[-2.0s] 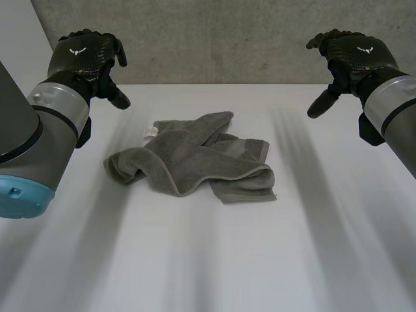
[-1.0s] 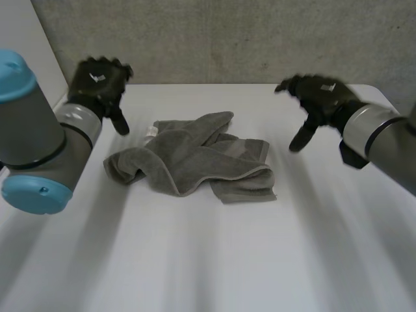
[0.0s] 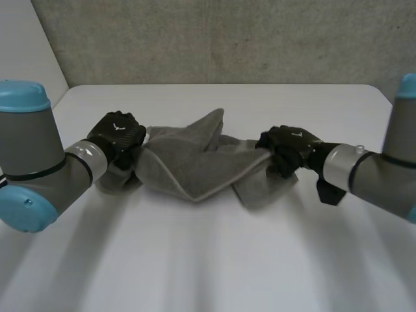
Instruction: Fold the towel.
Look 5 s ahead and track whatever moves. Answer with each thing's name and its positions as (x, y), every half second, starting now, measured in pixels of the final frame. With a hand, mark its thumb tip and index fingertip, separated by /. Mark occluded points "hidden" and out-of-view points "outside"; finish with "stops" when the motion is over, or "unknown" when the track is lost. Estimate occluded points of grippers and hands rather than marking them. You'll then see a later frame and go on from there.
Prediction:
gray towel: (200, 164) (216, 162) (218, 133) (219, 150) (222, 159) (221, 163) (220, 166) (222, 167) (231, 151) (215, 49) (218, 147)
left hand: (133, 159)/(142, 138) (133, 136)/(143, 113) (133, 128)/(141, 105) (131, 165)/(138, 146) (113, 182)/(124, 160) (113, 191)/(126, 168) (118, 199)/(131, 177) (119, 197)/(134, 176) (98, 162)/(107, 142) outside (87, 142)/(94, 129)
right hand: (273, 166)/(259, 148) (302, 146)/(288, 133) (316, 133)/(304, 118) (314, 171)/(301, 154) (324, 176)/(311, 159) (326, 174)/(313, 157) (324, 175)/(311, 159) (328, 177)/(314, 161) (346, 176)/(330, 162) outside (335, 152)/(323, 134)

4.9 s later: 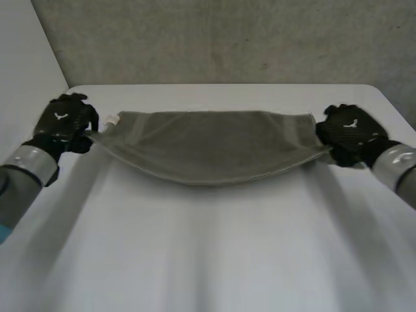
gray towel: (217, 144) (228, 166) (224, 164) (222, 164) (222, 164) (220, 164) (222, 167) (226, 171) stops
left hand: (88, 142)/(95, 128) (84, 148)/(90, 135) (101, 147)/(107, 133) (99, 146)/(104, 116) (110, 164)/(116, 119) (123, 182)/(128, 134) (122, 185)/(125, 138) (118, 186)/(121, 138) (127, 185)/(131, 137) (158, 182)/(163, 135) (189, 180)/(196, 132)
right hand: (332, 153)/(320, 135) (358, 140)/(344, 127) (332, 139)/(317, 123) (331, 128)/(314, 91) (342, 164)/(325, 122) (342, 186)/(330, 161) (296, 184)/(283, 166) (222, 187)/(204, 168) (196, 192)/(175, 169) (242, 202)/(220, 168) (287, 211)/(265, 167)

